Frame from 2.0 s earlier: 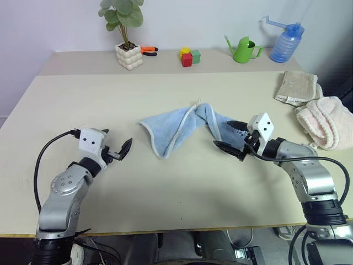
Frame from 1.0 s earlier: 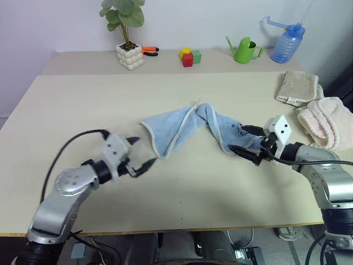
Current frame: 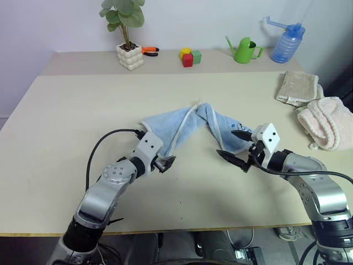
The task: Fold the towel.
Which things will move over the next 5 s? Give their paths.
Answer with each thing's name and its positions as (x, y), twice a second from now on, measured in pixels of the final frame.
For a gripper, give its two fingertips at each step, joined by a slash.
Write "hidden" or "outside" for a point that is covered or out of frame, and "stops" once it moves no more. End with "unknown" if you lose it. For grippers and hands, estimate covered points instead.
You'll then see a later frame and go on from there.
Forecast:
light blue towel: (197, 128) (197, 128) (200, 127) (201, 126) (201, 120) (191, 92) (178, 86) (174, 127) (170, 126) stops
left gripper: (157, 146)/(176, 156) (165, 149)/(178, 155) (167, 144)/(172, 146) (165, 142)/(168, 143) (146, 128)/(148, 128) (107, 82)/(109, 84) (92, 85)/(94, 87) (99, 130)/(102, 132) (104, 120)/(108, 122) (90, 119)/(109, 123) (71, 116)/(99, 116)
right gripper: (216, 150)/(231, 131) (214, 147)/(229, 129) (218, 156)/(231, 135) (219, 152)/(227, 140) (242, 125)/(244, 123) (268, 80)/(270, 78) (269, 85)/(269, 82) (255, 122)/(256, 119) (239, 113)/(243, 108) (239, 114)/(253, 103) (239, 126)/(259, 118)

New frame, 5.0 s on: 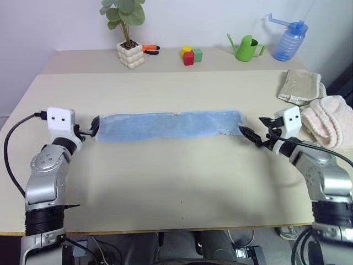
light blue towel: (170, 126) (170, 126) (169, 125) (185, 126) (192, 129) (186, 129) stops
left gripper: (71, 116)/(99, 116) (163, 130)/(180, 151) (162, 132)/(179, 152) (161, 132)/(178, 151) (161, 132)/(178, 151) (159, 133)/(177, 152) (151, 137)/(169, 153) (141, 148)/(160, 154) (143, 148)/(158, 143) (145, 138)/(153, 129) (142, 130)/(145, 124)
right gripper: (239, 126)/(259, 118) (223, 135)/(240, 139) (232, 122)/(233, 125) (245, 118)/(247, 117) (229, 121)/(231, 119) (208, 131)/(211, 128) (213, 125)/(215, 121) (203, 131)/(209, 120) (193, 134)/(205, 111) (189, 141)/(200, 117) (187, 147)/(198, 124)

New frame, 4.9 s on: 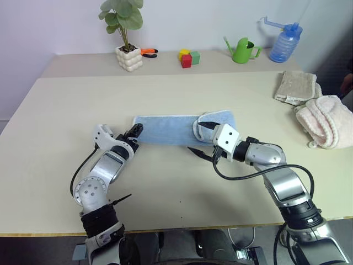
light blue towel: (186, 129) (179, 129) (171, 129) (165, 129) (164, 130) (164, 130) (164, 131) (164, 131) (163, 131) (176, 119) (257, 116)
left gripper: (138, 131)/(142, 124) (155, 125)/(158, 122) (171, 120)/(174, 119) (189, 119)/(191, 120) (178, 123)/(192, 129) (150, 110)/(156, 113) (144, 114)/(151, 118) (135, 124)/(148, 131) (130, 132)/(148, 144) (134, 133)/(153, 147) (147, 131)/(164, 145)
right gripper: (187, 147)/(197, 123) (187, 148)/(198, 126) (186, 150)/(198, 128) (186, 151)/(198, 130) (190, 148)/(202, 130) (197, 121)/(200, 116) (186, 118)/(191, 115) (182, 126)/(194, 122) (177, 131)/(187, 131) (188, 119)/(192, 122) (269, 121)/(273, 122)

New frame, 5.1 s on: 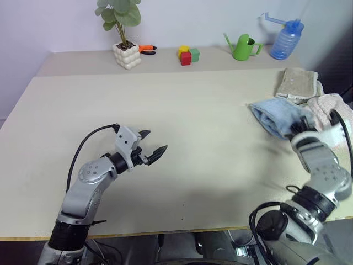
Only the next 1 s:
light blue towel: (281, 118) (288, 129) (287, 129)
left gripper: (151, 131)/(168, 145) (158, 133)/(174, 149) (147, 130)/(163, 144)
right gripper: (293, 124)/(297, 125) (296, 127)/(299, 130) (298, 108)/(308, 100)

